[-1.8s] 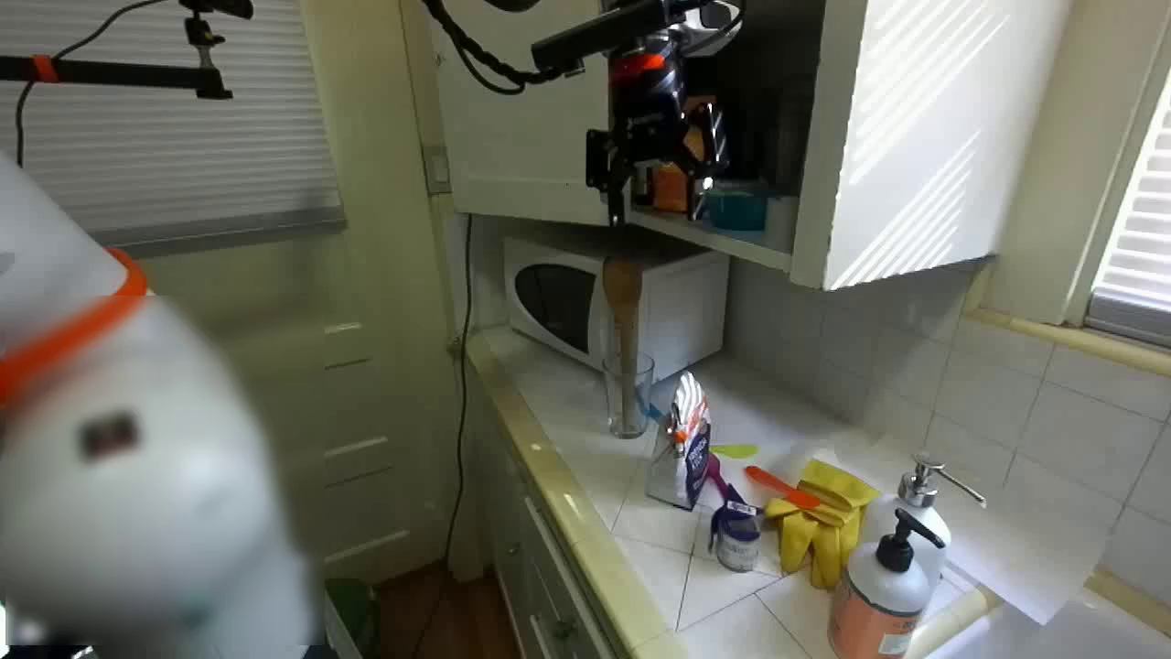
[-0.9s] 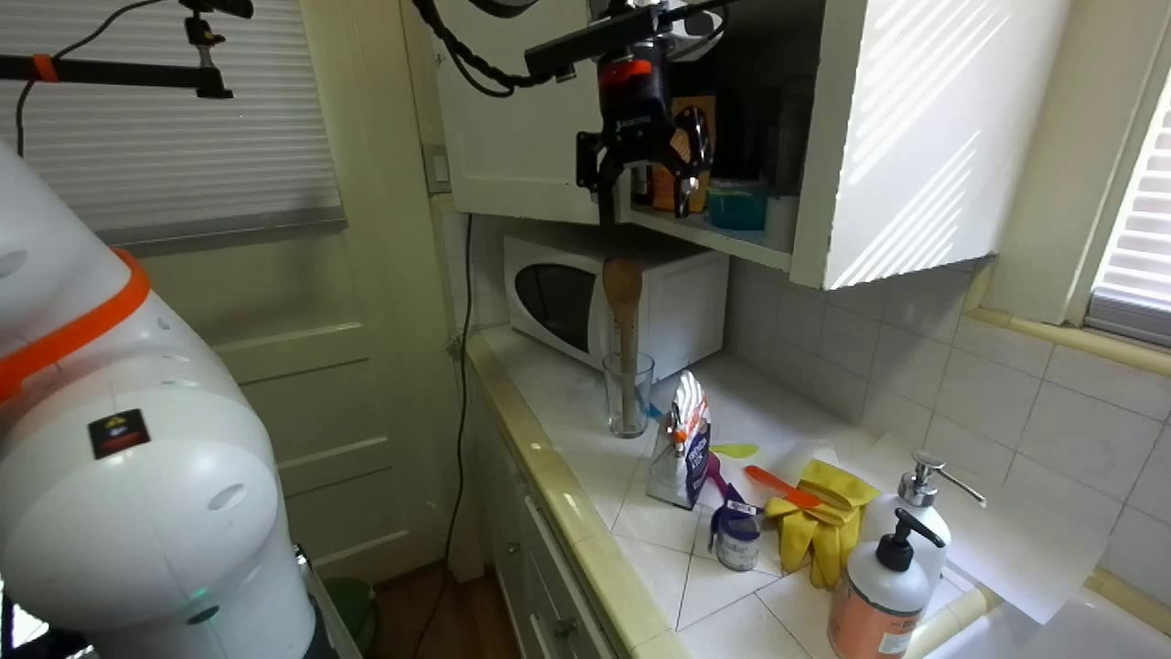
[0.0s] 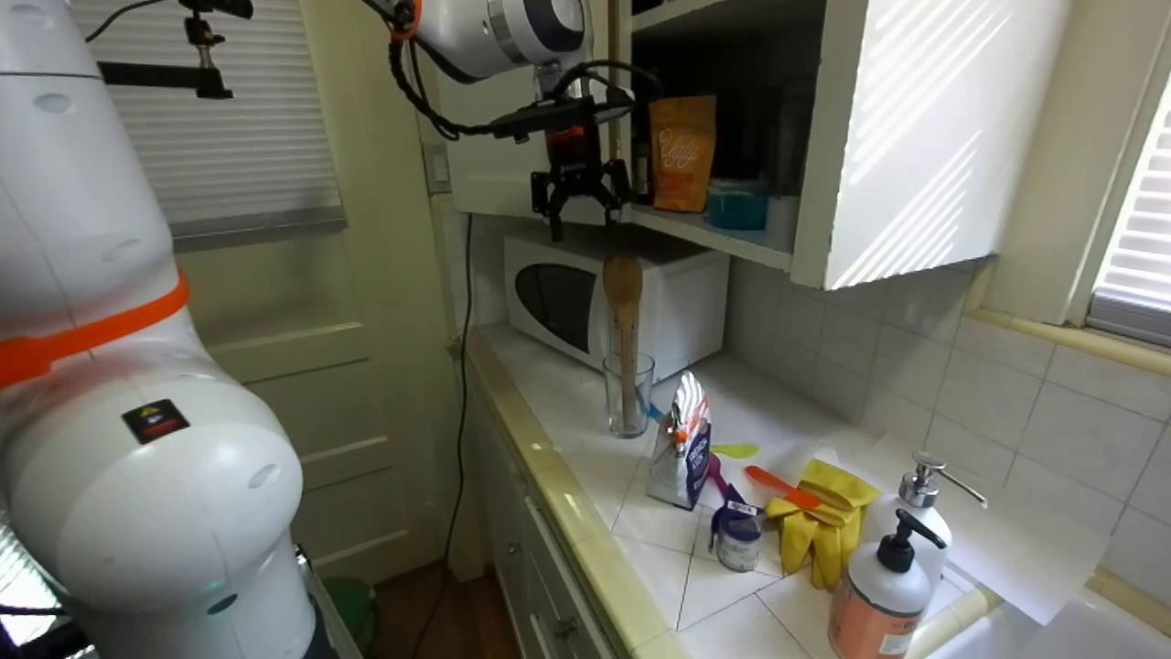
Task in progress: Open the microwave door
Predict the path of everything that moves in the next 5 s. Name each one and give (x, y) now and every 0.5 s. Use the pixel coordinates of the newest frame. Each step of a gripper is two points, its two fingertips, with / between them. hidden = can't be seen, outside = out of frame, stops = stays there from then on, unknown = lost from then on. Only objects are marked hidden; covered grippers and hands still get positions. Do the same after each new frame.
gripper: (612, 238)/(562, 243) (593, 256)/(548, 254) (574, 289)/(540, 277) (572, 295)/(539, 282) (585, 300)/(552, 290) (594, 302)/(562, 293) (605, 304)/(576, 298) (606, 305)/(589, 301) (608, 302)/(592, 300) (604, 304)/(592, 301) (600, 309)/(588, 304)

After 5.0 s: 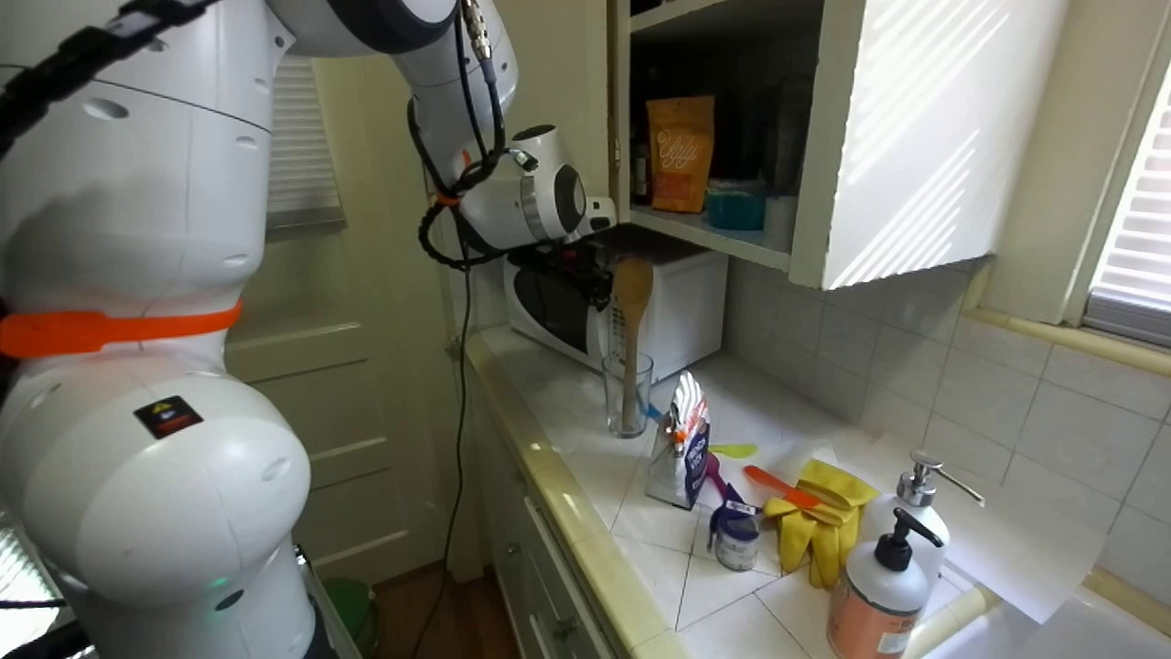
microwave door: (551, 302) (546, 304) (541, 306) (539, 306) (533, 308) (511, 309) (502, 309) stops
gripper: (600, 309)/(588, 304) (592, 310)/(579, 304) (571, 315)/(558, 309) (565, 316)/(553, 309) (556, 318)/(542, 311) (486, 333)/(472, 324) (481, 331)/(454, 316) (459, 314)/(425, 292) (454, 295)/(426, 275) (494, 280)/(479, 269) (542, 258)/(541, 258)

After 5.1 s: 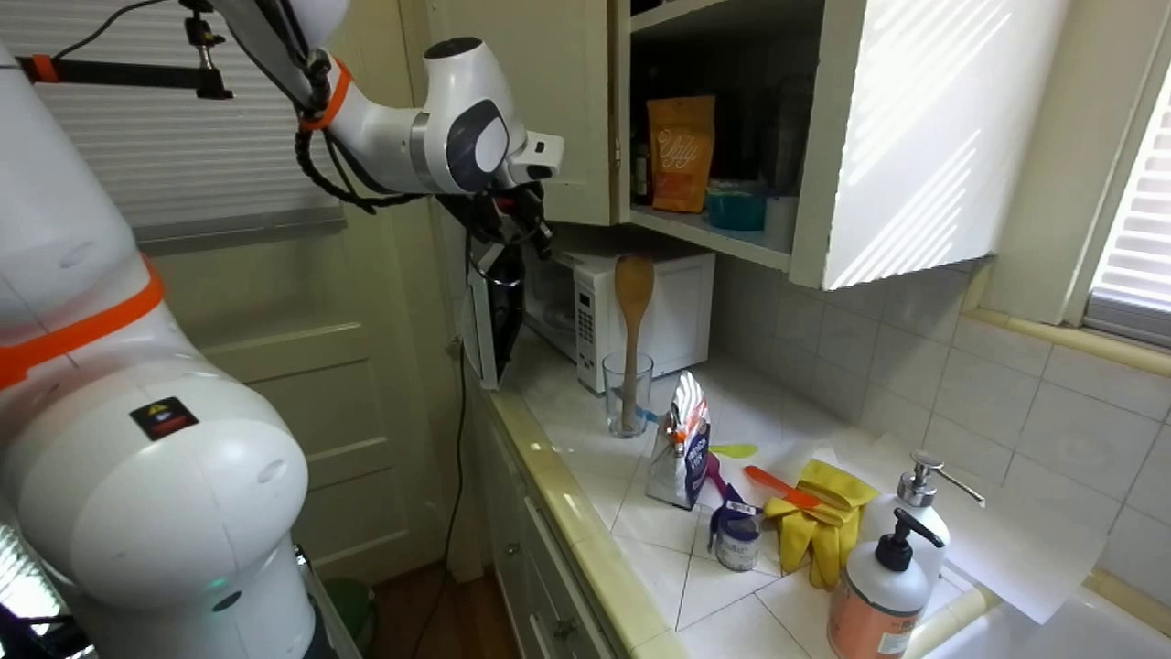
microwave door: (494, 308) (494, 308) (494, 308) (494, 308) (494, 308) (486, 308) (480, 308) (473, 308) (465, 307) stops
gripper: (545, 257)/(545, 257) (514, 265)/(513, 264) (517, 261)/(517, 260) (513, 268)/(513, 268) (501, 278)/(501, 278) (480, 275)/(479, 275) (478, 277)/(478, 277) (456, 278)/(456, 278) (441, 278)/(441, 278) (451, 288)/(450, 288) (472, 296)/(455, 287)

